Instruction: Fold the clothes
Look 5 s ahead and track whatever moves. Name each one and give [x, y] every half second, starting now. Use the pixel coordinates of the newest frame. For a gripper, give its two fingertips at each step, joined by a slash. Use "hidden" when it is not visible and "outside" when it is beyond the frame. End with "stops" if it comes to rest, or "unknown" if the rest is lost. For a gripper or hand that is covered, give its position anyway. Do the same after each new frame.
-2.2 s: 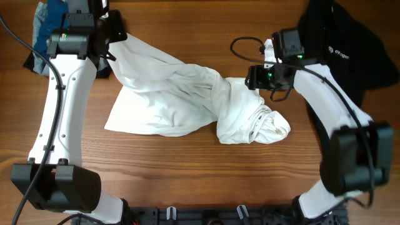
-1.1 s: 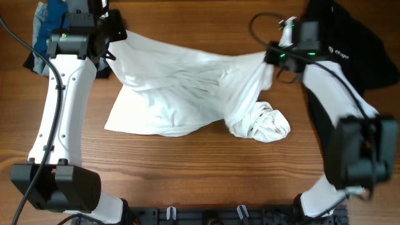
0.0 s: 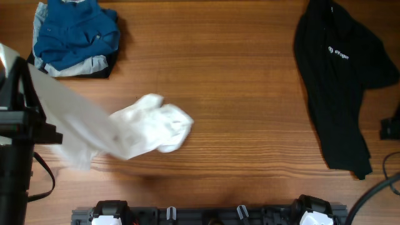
white t-shirt: [100, 122] [103, 122] [100, 114] [95, 111] [95, 112] [105, 112] [154, 95] [180, 94] [191, 97] stops
robot's left gripper: [25, 54]/[25, 54] [71, 21]/[71, 21] [49, 9]/[49, 9] [44, 13]/[44, 13] [44, 18]/[44, 18] [44, 21]/[44, 21] [83, 31]/[83, 31] [119, 59]/[119, 59] stops
robot's right gripper: outside [293, 37]/[305, 34] [184, 84]/[194, 78] [145, 120]/[157, 104] [143, 136]/[152, 120] [158, 113]/[159, 113] [222, 80]/[222, 80] [263, 98]/[274, 99] [255, 71]/[269, 71] [224, 81]/[236, 78] [222, 74]/[233, 70]

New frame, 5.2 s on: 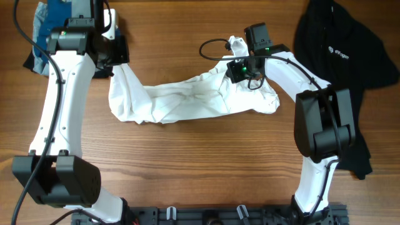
white t-shirt: [191, 97] [190, 96] [190, 96] [189, 96] [189, 96] [189, 96] [189, 96] [190, 94] [194, 89] [205, 78] [219, 68]
robot's left gripper: [120, 54]/[120, 54] [118, 47]/[118, 47] [114, 41]/[114, 41] [114, 41]/[114, 41] [114, 42]/[114, 42] [114, 44]/[115, 44] [114, 44]/[115, 44] [114, 45]/[115, 45] [114, 45]/[114, 45] [109, 38]/[109, 38] [46, 8]/[46, 8]
robot's right gripper: [228, 74]/[228, 73] [249, 42]/[249, 42] [235, 64]/[255, 59] [220, 79]/[240, 84] [218, 81]/[237, 85] [207, 79]/[222, 82] [208, 75]/[220, 77] [214, 77]/[215, 77] [264, 45]/[264, 45] [300, 43]/[300, 43] outside

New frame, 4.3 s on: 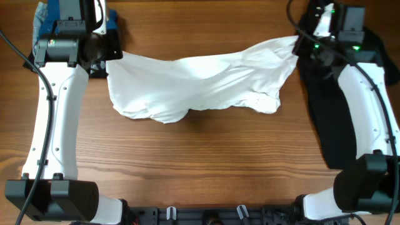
white t-shirt: [199, 83] [213, 72] [223, 82] [223, 110] [209, 92] [208, 92] [208, 97] [208, 101] [207, 103] stops
robot's left gripper: [109, 45]/[110, 45] [82, 8]/[82, 8] [10, 56]/[11, 56] [84, 20]/[84, 20] [119, 9]/[119, 9] [118, 5]/[118, 5] [119, 19]/[119, 19] [117, 37]/[117, 37] [115, 52]/[115, 52] [107, 63]/[125, 60] [93, 75]/[116, 66]
robot's right gripper: [297, 43]/[297, 43] [352, 22]/[352, 22] outside [381, 25]/[381, 25] [283, 14]/[283, 14] [280, 11]/[281, 11] [292, 28]/[292, 28] [298, 51]/[298, 51] [301, 63]/[301, 63] [295, 66]/[306, 70] [306, 74]/[320, 79]

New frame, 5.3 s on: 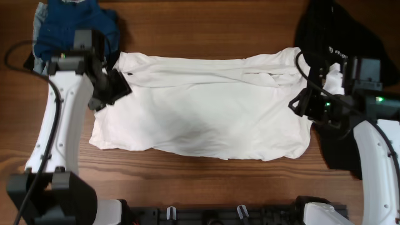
robot's left gripper: [107, 104]/[126, 94] [116, 136]/[126, 125] [109, 151]/[116, 142] [111, 134]/[111, 134] [110, 131]/[110, 131] stops
robot's right gripper: [290, 105]/[306, 111] [276, 119]/[291, 126] [275, 118]/[292, 124] [274, 130]/[288, 136] [260, 149]/[277, 158] [267, 157]/[270, 159] [273, 135]/[274, 135] [258, 150]/[274, 156] [254, 155]/[268, 161] [262, 160]/[262, 160] [257, 131]/[257, 131]

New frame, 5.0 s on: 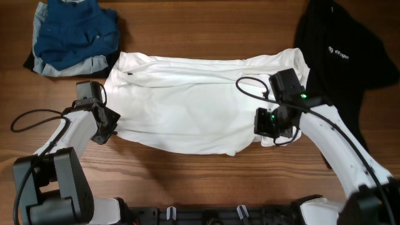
robot's right gripper: [257, 131]/[257, 131] [249, 95]/[260, 97] [247, 111]/[261, 112] [248, 116]/[262, 117] [250, 118]/[260, 119] [255, 117]/[260, 117] [253, 117]/[263, 117] [253, 117]/[261, 117] [252, 120]/[260, 120] [252, 121]/[257, 121] [257, 122]/[258, 122]

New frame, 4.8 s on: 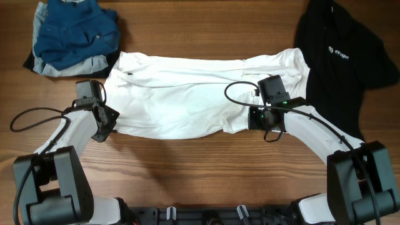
white t-shirt: [204, 96] [204, 95] [204, 93] [207, 92] [213, 107] [211, 111] stops
robot's left gripper: [108, 126]/[108, 126] [108, 126]/[108, 126] [107, 129]/[107, 129] [97, 117]/[97, 117] [86, 123]/[86, 123] [94, 114]/[94, 114] [118, 98]/[118, 98] [117, 101]/[122, 97] [99, 104]/[128, 94] [97, 120]/[124, 111] [104, 118]/[124, 111]
robot's right gripper: [255, 122]/[255, 122] [260, 114]/[260, 114] [280, 96]/[280, 97] [289, 99]/[289, 99] [305, 133]/[305, 133] [290, 104]/[290, 104] [280, 91]/[280, 91] [283, 84]/[291, 85] [272, 80]/[291, 81] [267, 80]/[286, 81] [266, 78]/[286, 79]

